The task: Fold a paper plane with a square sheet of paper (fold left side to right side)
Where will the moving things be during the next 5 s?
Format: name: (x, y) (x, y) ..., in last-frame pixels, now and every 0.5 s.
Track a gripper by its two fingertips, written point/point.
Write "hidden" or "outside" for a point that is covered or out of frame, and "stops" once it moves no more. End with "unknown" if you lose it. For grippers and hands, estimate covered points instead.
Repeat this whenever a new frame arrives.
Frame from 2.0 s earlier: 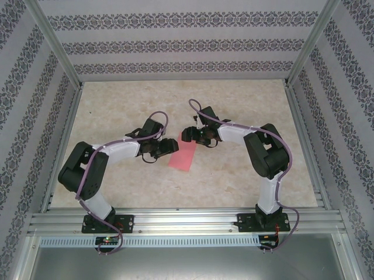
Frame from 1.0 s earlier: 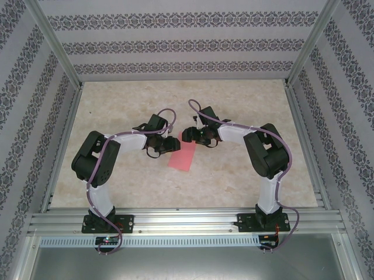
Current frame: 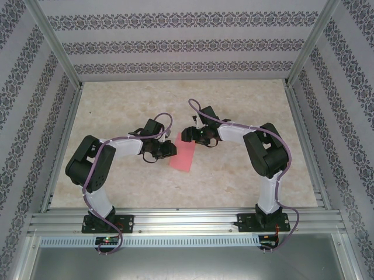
robot's left gripper: (173, 155)/(176, 154) (173, 155)/(174, 155) (174, 157)/(174, 157) (175, 156)/(176, 156) (176, 156)/(177, 156) (177, 156)/(177, 156) (177, 156)/(177, 156) (177, 157)/(178, 157) (169, 158)/(178, 153) (173, 141)/(178, 138) (184, 143)/(188, 141)
robot's right gripper: (182, 140)/(193, 142) (182, 139)/(194, 141) (197, 135)/(213, 137) (186, 162)/(201, 149) (174, 182)/(182, 163) (173, 175)/(179, 161) (173, 169)/(176, 162) (175, 166)/(175, 166) (176, 165)/(176, 165) (178, 168)/(178, 168) (178, 169)/(178, 169)

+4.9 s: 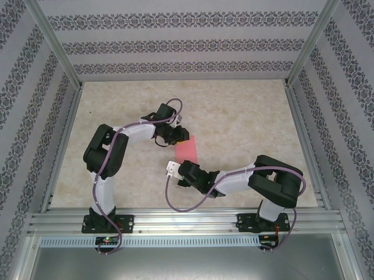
robot's right gripper: (177, 168)/(177, 168) (178, 170)/(178, 170) (177, 169)/(177, 169) (179, 163)/(180, 163) (185, 159)/(185, 159) (186, 159)/(186, 159) (187, 158)/(187, 158) (190, 157)/(190, 157) (192, 156)/(192, 156) stops

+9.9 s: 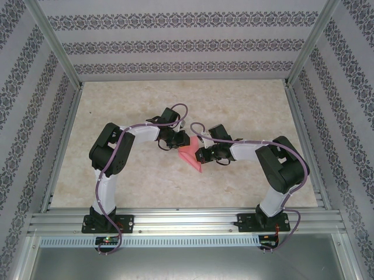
robot's left gripper: (186, 146)/(189, 145) (186, 146)/(189, 145) (186, 146)/(189, 145) (184, 145)/(188, 144) (183, 148)/(186, 147) (185, 153)/(188, 152) (186, 155)/(190, 154) stops
robot's right gripper: (196, 157)/(196, 157) (195, 156)/(195, 156) (195, 157)/(195, 157) (195, 157)/(195, 157) (195, 157)/(195, 157) (194, 157)/(195, 157) (194, 157)/(194, 157) (194, 156)/(194, 156) (194, 156)/(194, 156) (197, 152)/(201, 152) (192, 168)/(194, 168)

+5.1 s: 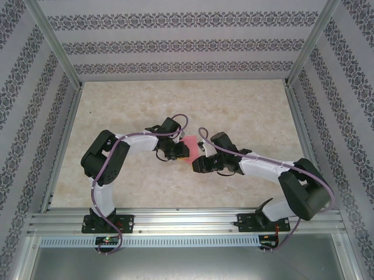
robot's left gripper: (184, 158)/(188, 157) (184, 158)/(188, 157) (184, 158)/(188, 157) (184, 158)/(188, 157) (184, 158)/(188, 157) (185, 157)/(188, 156) (189, 154)/(193, 153) (194, 161)/(197, 160) (192, 161)/(196, 160) (188, 158)/(192, 157) (175, 149)/(179, 148)

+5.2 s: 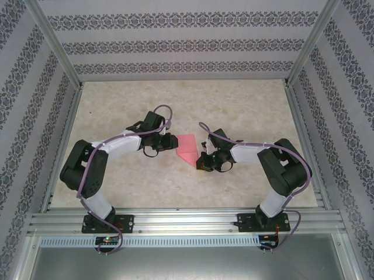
robot's left gripper: (172, 147)/(177, 146) (186, 159)/(190, 158) (186, 159)/(190, 158) (185, 158)/(189, 157) (185, 157)/(189, 157) (185, 157)/(189, 157) (185, 157)/(189, 157) (186, 158)/(190, 158) (186, 155)/(192, 154) (167, 141)/(179, 138) (154, 160)/(171, 154)
robot's right gripper: (197, 169)/(197, 169) (197, 169)/(197, 169) (197, 167)/(197, 167) (190, 166)/(190, 166) (191, 162)/(191, 162) (192, 161)/(192, 161) (197, 165)/(197, 165) (204, 169)/(204, 169) (214, 162)/(217, 164) (210, 153)/(217, 155) (198, 150)/(207, 151)

